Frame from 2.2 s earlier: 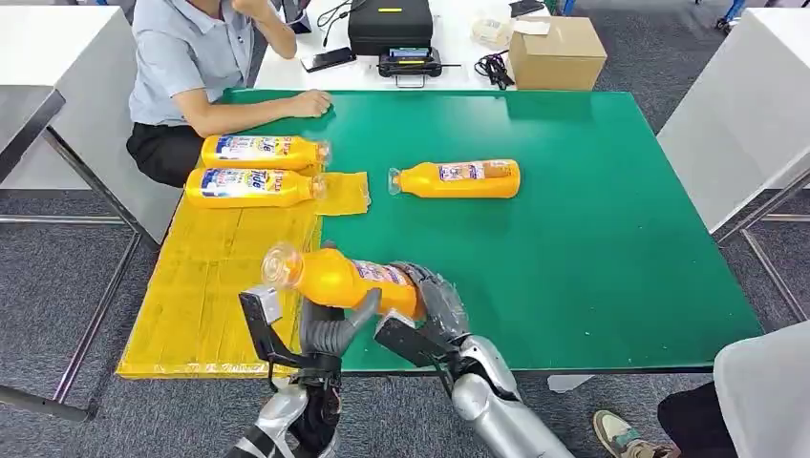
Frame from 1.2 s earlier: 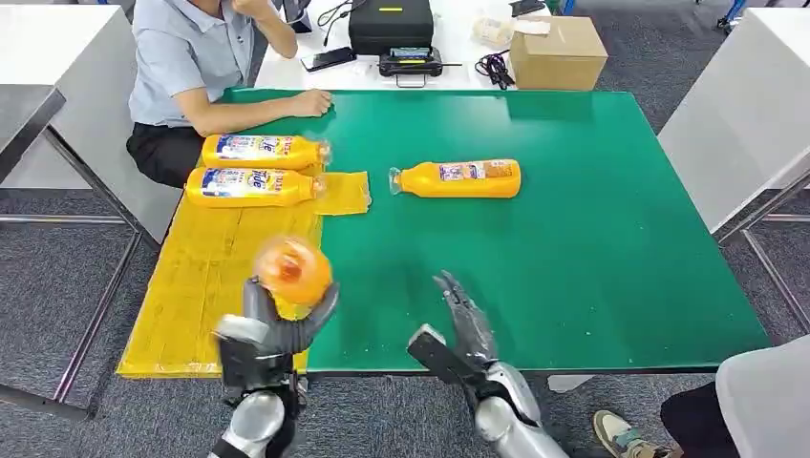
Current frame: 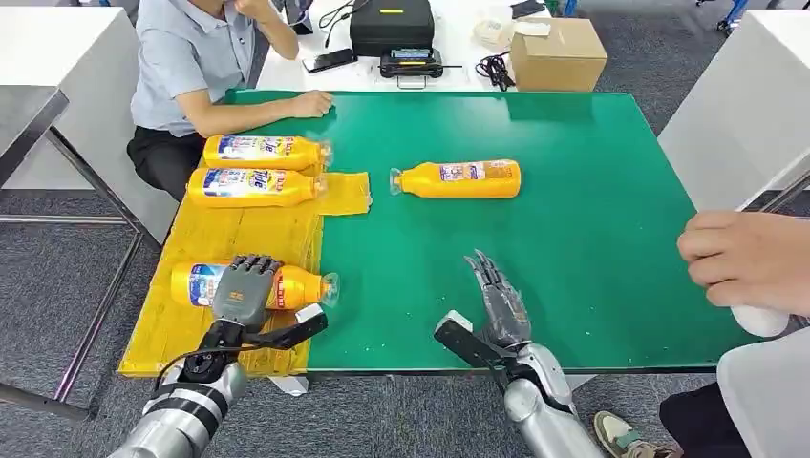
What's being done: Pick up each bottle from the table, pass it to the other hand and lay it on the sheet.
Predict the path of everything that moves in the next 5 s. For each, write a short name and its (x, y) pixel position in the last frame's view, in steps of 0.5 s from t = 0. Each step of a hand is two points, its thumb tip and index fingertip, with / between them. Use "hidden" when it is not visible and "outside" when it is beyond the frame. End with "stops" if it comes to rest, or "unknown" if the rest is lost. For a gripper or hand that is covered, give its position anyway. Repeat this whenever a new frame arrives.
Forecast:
orange detergent bottle: (251, 286) (266, 261) (272, 253) (272, 253) (274, 255) (282, 260) (282, 263) (281, 267) stops
orange detergent bottle: (458, 178) (459, 182) (459, 185) (459, 185) (460, 184) (460, 180) (461, 180) (461, 180) (461, 180) (461, 180) (471, 202)
left robot hand: (272, 304)/(277, 259) (286, 291)/(290, 243) (294, 283)/(296, 238) (295, 285)/(297, 238) (302, 294)/(303, 242) (307, 306)/(311, 252) (306, 311)/(312, 255) (305, 314)/(312, 257) (305, 316)/(314, 252) (301, 315)/(285, 249) (324, 323)/(265, 247)
right robot hand: (463, 325)/(466, 257) (463, 324)/(466, 256) (466, 321)/(468, 253) (465, 322)/(471, 252) (472, 330)/(483, 262) (484, 342)/(497, 272) (488, 346)/(504, 276) (490, 349)/(509, 278) (491, 350)/(511, 281) (481, 334)/(527, 269) (520, 324)/(563, 258)
human hand (seated person) on the left: (323, 94)/(334, 101) (325, 97)/(337, 105) (328, 101)/(339, 110) (328, 102)/(339, 111) (328, 99)/(339, 108) (327, 95)/(338, 103) (326, 93)/(338, 102) (326, 93)/(337, 102) (325, 92)/(337, 101) (368, 87)/(386, 96) (420, 192)/(429, 216)
human hand (seated person) on the right: (237, 5)/(243, 0) (242, 11)/(248, 0) (248, 16)/(254, 1) (248, 17)/(254, 1) (246, 14)/(252, 1) (241, 8)/(248, 0) (240, 6)/(246, 0) (239, 5)/(245, 0) (238, 4)/(244, 0) (240, 5)/(247, 0) (265, 25)/(267, 19)
human hand with red bracelet: (709, 225)/(685, 237) (691, 254)/(666, 263) (704, 237)/(677, 245) (769, 194)/(745, 205) outside outside outside outside outside outside outside

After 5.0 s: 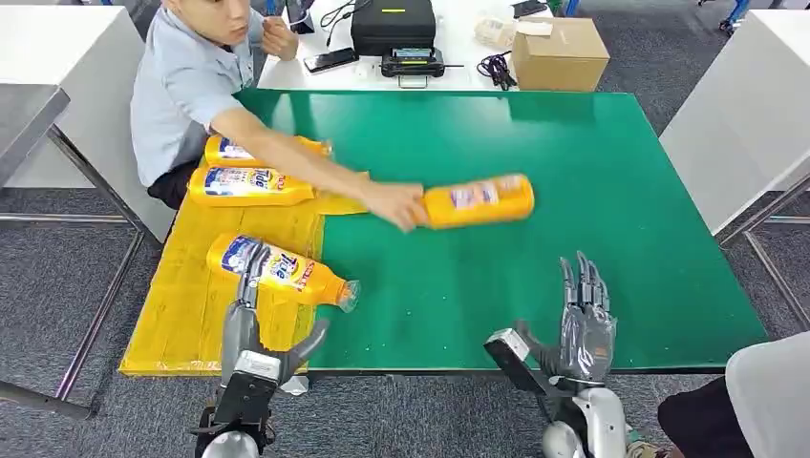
orange detergent bottle: (280, 269) (280, 269) (270, 254) (253, 227) (243, 210) stops
orange detergent bottle: (471, 202) (485, 273) (495, 298) (501, 293) (506, 290) (514, 300) (513, 300) (516, 287) (523, 275) (515, 273) (513, 271)
left robot hand: (324, 323)/(265, 247) (325, 322)/(262, 247) (331, 320)/(270, 244) (341, 318)/(286, 240) (356, 325)/(311, 243) (359, 334)/(319, 253) (362, 335)/(324, 254) (367, 334)/(334, 252) (370, 334)/(340, 253) stops
right robot hand: (520, 324)/(563, 258) (521, 327)/(557, 261) (517, 325)/(548, 259) (510, 320)/(537, 255) (509, 320)/(530, 262) (530, 337)/(553, 277) (537, 337)/(559, 277) (544, 333)/(568, 275) (548, 329)/(571, 276) (544, 327)/(562, 279) (541, 324)/(562, 275)
human hand (seated person) on the left: (420, 192)/(429, 216) (421, 235)/(434, 251) (385, 232)/(395, 252) (323, 200)/(326, 232) (287, 178)/(287, 218) (291, 66)/(302, 76) (333, 83)/(344, 91) stops
human hand (seated person) on the right: (265, 25)/(267, 19) (264, 24)/(266, 18) (253, 18)/(257, 13) (235, 8)/(242, 5) (224, 3)/(233, 0) outside outside outside (249, 4)/(256, 0) stops

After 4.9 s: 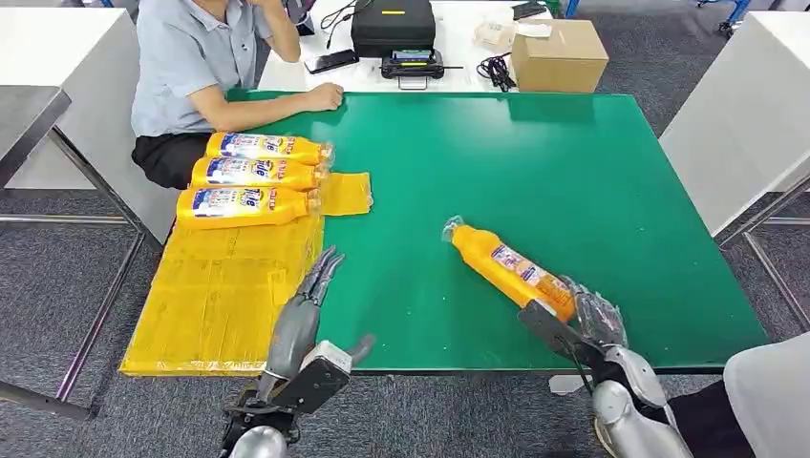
left robot hand: (373, 337)/(343, 256) (372, 345)/(343, 263) (365, 354)/(333, 271) (355, 360)/(321, 276) (352, 360)/(318, 277) (354, 358)/(321, 275) (360, 353)/(329, 269) (364, 348)/(334, 265) (369, 346)/(342, 263) (374, 344)/(350, 260) (380, 342)/(358, 259)
right robot hand: (542, 324)/(561, 277) (541, 327)/(570, 268) (539, 337)/(570, 269) (541, 347)/(573, 270) (543, 339)/(583, 259) (533, 323)/(582, 247) (522, 308)/(572, 238) (516, 309)/(558, 247) (516, 309)/(553, 248) stops
human hand (seated person) on the left: (333, 85)/(343, 92) (333, 85)/(343, 92) (333, 84)/(343, 92) (333, 83)/(343, 91) (333, 83)/(343, 91) (365, 106)/(379, 115) (436, 204)/(458, 211) (415, 175)/(425, 191) (383, 132)/(398, 146) (358, 97)/(376, 110) (358, 97)/(376, 110)

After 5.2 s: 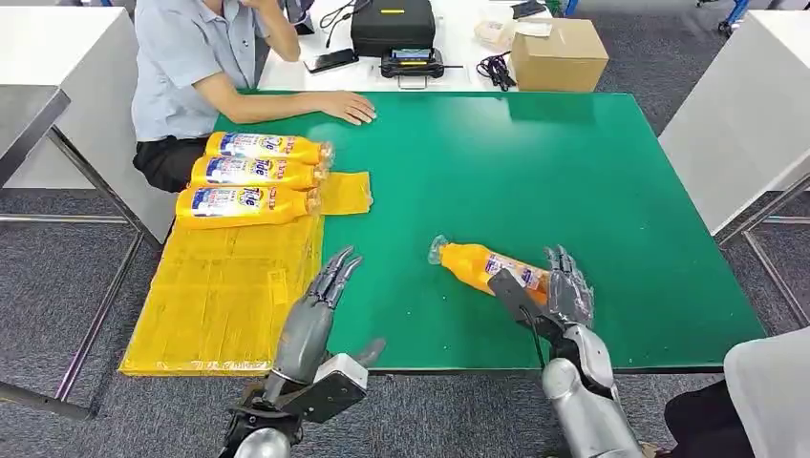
orange detergent bottle: (504, 276) (502, 271) (502, 263) (502, 255) (491, 251) (477, 248) (446, 251) (406, 256) (376, 261) (359, 269) (345, 278)
left robot hand: (382, 342)/(361, 258) (388, 341)/(370, 257) (392, 339)/(376, 254) (397, 338)/(379, 254) (396, 337)/(371, 252) (395, 337)/(359, 249) (392, 328)/(355, 254) (387, 317)/(355, 263) (383, 306)/(350, 265) (376, 294)/(338, 259) (365, 285)/(322, 257)
right robot hand: (519, 311)/(548, 251) (523, 311)/(548, 248) (524, 307)/(543, 247) (523, 299)/(536, 248) (508, 298)/(523, 249) (490, 298)/(509, 251) (461, 304)/(478, 253) (428, 314)/(440, 255) (403, 322)/(410, 258) (389, 329)/(394, 265) (378, 339)/(380, 273)

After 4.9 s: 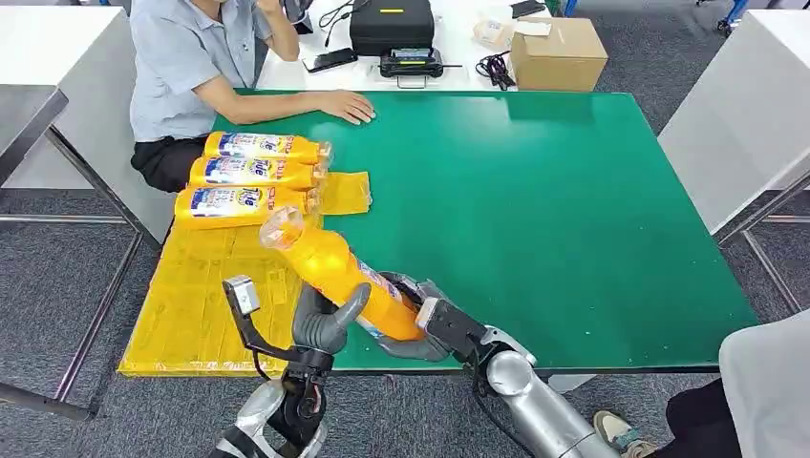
orange detergent bottle: (347, 278) (339, 277) (339, 277) (287, 259) (256, 255) (257, 271) (259, 280) (260, 279) (265, 276) stops
left robot hand: (367, 286)/(324, 257) (357, 283)/(315, 256) (363, 285)/(313, 256) (310, 279)/(299, 235) (278, 280)/(290, 229) (278, 292)/(288, 246) (281, 297)/(288, 251) (287, 292)/(293, 240) (292, 291)/(298, 242) (295, 285)/(302, 239) (305, 288)/(313, 235)
right robot hand: (378, 339)/(381, 273) (376, 340)/(377, 272) (373, 352)/(376, 267) (386, 341)/(395, 257) (393, 335)/(405, 252) (390, 335)/(402, 253) (390, 335)/(402, 253) (392, 334)/(406, 254) (400, 332)/(415, 253) (408, 332)/(423, 254) (412, 336)/(426, 259)
human hand (seated person) on the right: (256, 5)/(261, 0) (256, 5)/(261, 0) (253, 4)/(258, 0) (252, 28)/(254, 36) (253, 48)/(255, 62) (260, 64)/(264, 76) (262, 74)/(266, 86) (257, 77)/(259, 88) stops
human hand with red bracelet: outside outside outside outside (754, 164)/(725, 182) (708, 190)/(681, 201) (676, 209)/(650, 217) (665, 220)/(638, 228) (670, 212)/(643, 219) (706, 162)/(679, 171) outside

